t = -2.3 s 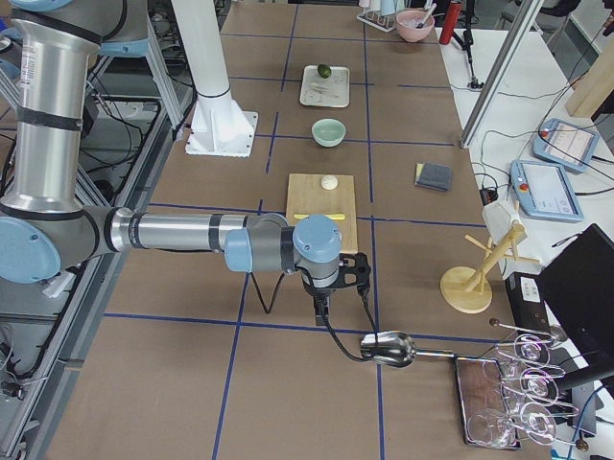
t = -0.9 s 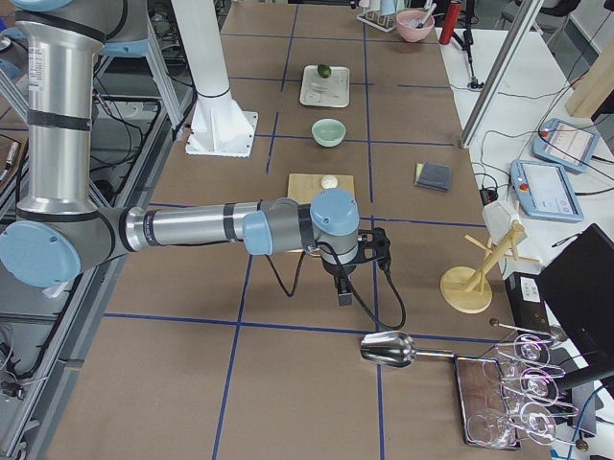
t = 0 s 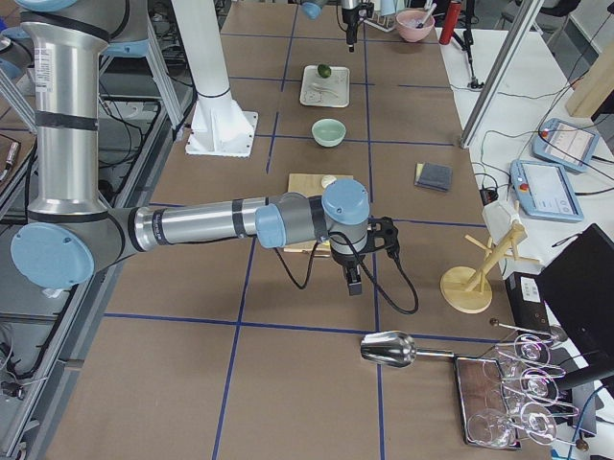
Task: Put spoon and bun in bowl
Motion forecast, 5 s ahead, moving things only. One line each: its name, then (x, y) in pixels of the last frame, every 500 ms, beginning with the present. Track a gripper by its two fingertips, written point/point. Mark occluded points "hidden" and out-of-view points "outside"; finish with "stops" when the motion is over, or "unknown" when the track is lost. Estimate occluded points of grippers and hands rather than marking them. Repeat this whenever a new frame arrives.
white spoon: (323, 90) (323, 90) (323, 90) (323, 90) (323, 90) (323, 89) (323, 88) (326, 85) (335, 81) (340, 79) (340, 79)
robot's left gripper: (351, 46)/(348, 55) (343, 62)/(341, 72) (328, 80)/(327, 91) (327, 87)/(325, 97) (326, 89)/(324, 99) (325, 93)/(324, 97) (325, 93)/(325, 94) (332, 86)/(332, 86) (340, 83)/(341, 84) stops
robot's right gripper: (346, 256)/(353, 289) (346, 256)/(352, 288) (347, 251)/(350, 282) (350, 231)/(350, 260) (346, 215)/(345, 243) (346, 209)/(344, 236) (348, 203)/(346, 230) (348, 187)/(346, 211) (338, 171)/(336, 193) (326, 165)/(325, 184) (327, 169)/(326, 187)

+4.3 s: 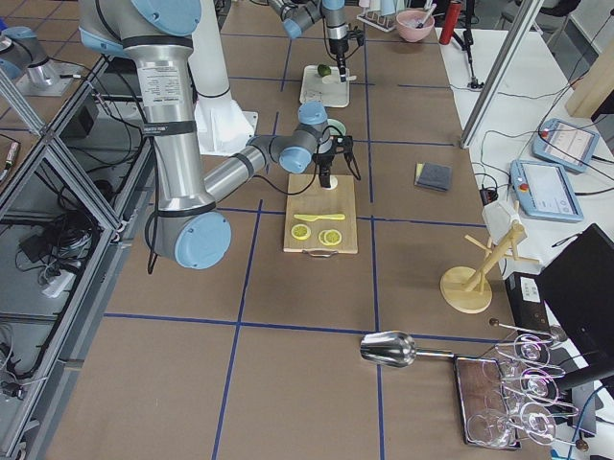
white bun: (329, 182) (329, 182) (329, 182) (329, 181) (332, 176) (335, 171) (337, 167) (338, 163) (337, 147) (335, 128) (331, 130)
white spoon: (340, 79) (340, 79) (340, 79) (340, 80) (342, 92) (343, 104) hidden hidden hidden (334, 128) (334, 128)
robot's left gripper: (341, 83)/(341, 84) (341, 83)/(341, 84) (341, 84)/(341, 85) (342, 85)/(342, 86) (343, 97)/(343, 98) (344, 111)/(344, 111) (338, 120)/(339, 121) (335, 118)/(339, 121) (342, 94)/(346, 101) (359, 61)/(359, 70) (369, 38)/(367, 49)
robot's right gripper: (329, 167)/(328, 187) (326, 166)/(325, 184) (329, 172)/(328, 189) (330, 179)/(330, 187) (333, 177)/(333, 179) (336, 170)/(336, 173) (337, 168)/(337, 170) (338, 164)/(338, 167) (340, 146)/(340, 148) (335, 127)/(334, 129) (331, 117)/(329, 126)

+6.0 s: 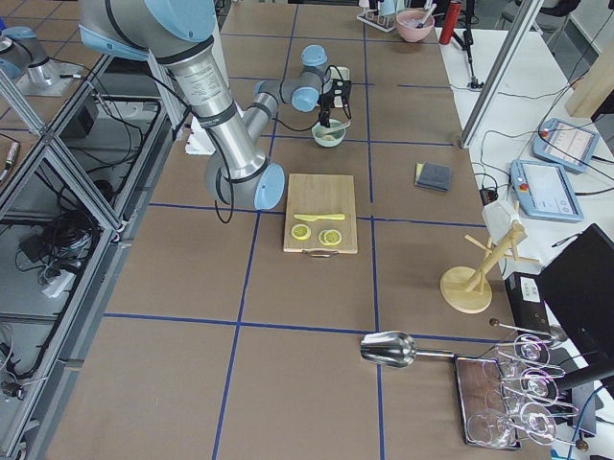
robot's left gripper: (377, 5)/(372, 17) outside/(361, 7) outside outside stops
robot's right gripper: (332, 109)/(328, 127) (338, 112)/(334, 130) (356, 136)/(357, 155) (366, 182)/(370, 206) (364, 238)/(370, 267) (354, 286)/(361, 320) (353, 297)/(358, 332) (352, 300)/(354, 335) stops

